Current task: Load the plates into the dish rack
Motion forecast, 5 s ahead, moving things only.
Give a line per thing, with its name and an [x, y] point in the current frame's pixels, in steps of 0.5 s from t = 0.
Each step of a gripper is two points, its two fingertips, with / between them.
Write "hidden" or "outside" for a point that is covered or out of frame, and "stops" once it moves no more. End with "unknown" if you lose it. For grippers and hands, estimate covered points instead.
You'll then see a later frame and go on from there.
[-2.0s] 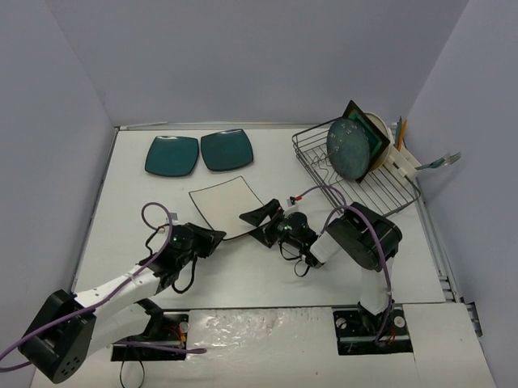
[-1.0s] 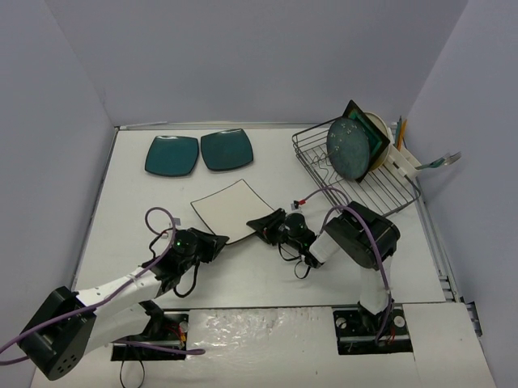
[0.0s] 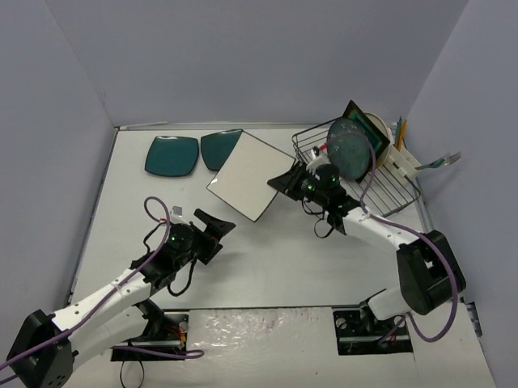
white square plate with black rim: [251, 175] [307, 140] [350, 134] [349, 144] [346, 152] [344, 151] stops
robot's left gripper: [222, 243]/[234, 224] [196, 227]/[221, 217] [153, 208]/[184, 205] [148, 212]/[178, 211] [147, 212]/[178, 211] [149, 214]/[179, 212] [150, 215]/[180, 214] [150, 215]/[180, 214] [152, 215]/[181, 214] [176, 208]/[202, 200] [204, 188]/[220, 173]
robot's right gripper: [269, 181]/[270, 182] [328, 141]/[330, 141] [361, 128]/[362, 127] [355, 134]/[357, 133] [351, 142]/[352, 141] [349, 138]/[350, 137] [345, 132]/[346, 131] [346, 131]/[348, 129] [339, 134]/[357, 124] [345, 117]/[377, 112] [323, 146]/[345, 149]

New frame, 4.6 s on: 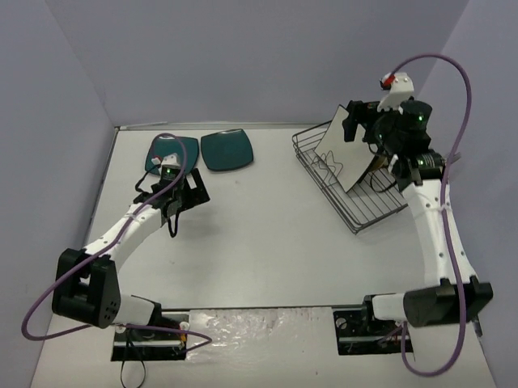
teal square plate: [227, 150] [227, 150] [227, 150] [227, 152] [228, 164] [226, 191] [224, 204] [227, 211] [232, 212] [238, 206] [268, 185]
robot's left gripper: [181, 204]/[205, 195] [206, 183]/[221, 167] [212, 168]/[220, 151] [215, 163]/[216, 161] [214, 172]/[214, 172] [208, 204]/[208, 204] [205, 216]/[205, 216] [206, 222]/[206, 222] [211, 222]/[211, 222] [214, 217]/[215, 217] [200, 215]/[216, 202]
robot's right gripper: [344, 121]/[376, 118] [321, 150]/[342, 153] [320, 152]/[340, 154] [319, 153]/[338, 155] [287, 179]/[305, 180] [262, 206]/[279, 213] [248, 226]/[263, 236] [244, 217]/[257, 228] [239, 208]/[249, 216] [252, 202]/[252, 203] [289, 177]/[291, 177]

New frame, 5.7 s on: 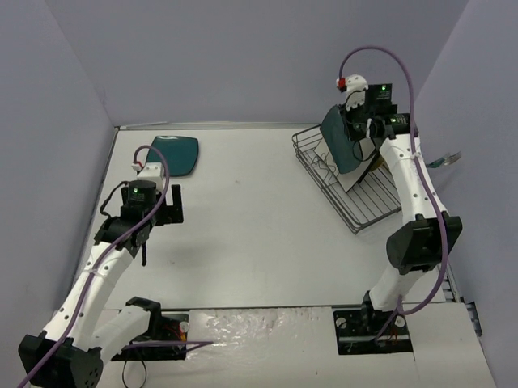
teal square plate: [341, 139] [338, 150] [346, 145] [343, 146] [335, 158] stops
robot's left gripper: [147, 210]/[178, 209] [146, 215]/[176, 214] [144, 215]/[174, 214] [144, 215]/[174, 214] [144, 215]/[174, 214] [144, 216]/[174, 214] [144, 216]/[174, 214] [147, 218]/[176, 214] [150, 197]/[168, 179] [153, 186]/[162, 166] [147, 172]/[154, 155]
robot's right gripper: [347, 131]/[350, 130] [341, 140]/[343, 139] [350, 133]/[352, 132] [346, 137]/[348, 136] [338, 148]/[340, 147] [336, 144]/[338, 143] [335, 147]/[339, 145] [330, 146]/[350, 137] [331, 131]/[360, 126] [308, 155]/[327, 155] [305, 156]/[323, 154]

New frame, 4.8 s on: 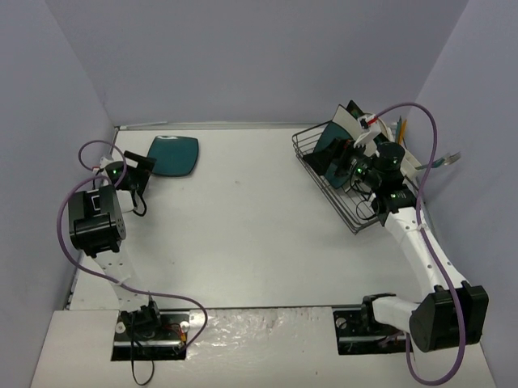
teal square plate: [172, 156] [172, 156] [183, 158] [200, 175] [228, 204] [230, 201] [233, 200] [237, 197] [261, 180] [309, 143] [332, 136]
robot's left gripper: [147, 178]/[154, 160] [149, 168]/[156, 152] [162, 163]/[163, 161] [179, 183]/[179, 183] [208, 212]/[208, 212] [207, 212]/[207, 212] [210, 206]/[210, 206] [211, 214]/[211, 214] [207, 219]/[216, 204] [167, 203]/[193, 195] [142, 216]/[173, 213]
robot's right gripper: [305, 156]/[324, 155] [302, 156]/[319, 155] [292, 161]/[308, 159] [252, 193]/[268, 192] [245, 210]/[260, 218] [247, 214]/[262, 225] [241, 208]/[252, 218] [245, 212]/[246, 213] [265, 196]/[266, 197] [327, 142]/[330, 141] [341, 139]/[343, 138]

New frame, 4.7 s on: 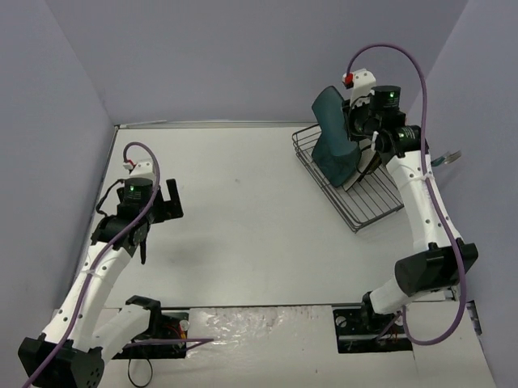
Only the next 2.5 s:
teal square plate: [334, 121] [329, 149] [325, 159] stops
robot's left gripper: [147, 210]/[177, 205] [142, 216]/[172, 213] [141, 215]/[171, 213] [141, 215]/[172, 213] [125, 191]/[160, 186] [87, 209]/[127, 201]
robot's right gripper: [346, 127]/[348, 126] [339, 148]/[341, 146] [334, 157]/[336, 156] [330, 155]/[347, 147] [365, 134]/[403, 126] [381, 176]/[421, 176]

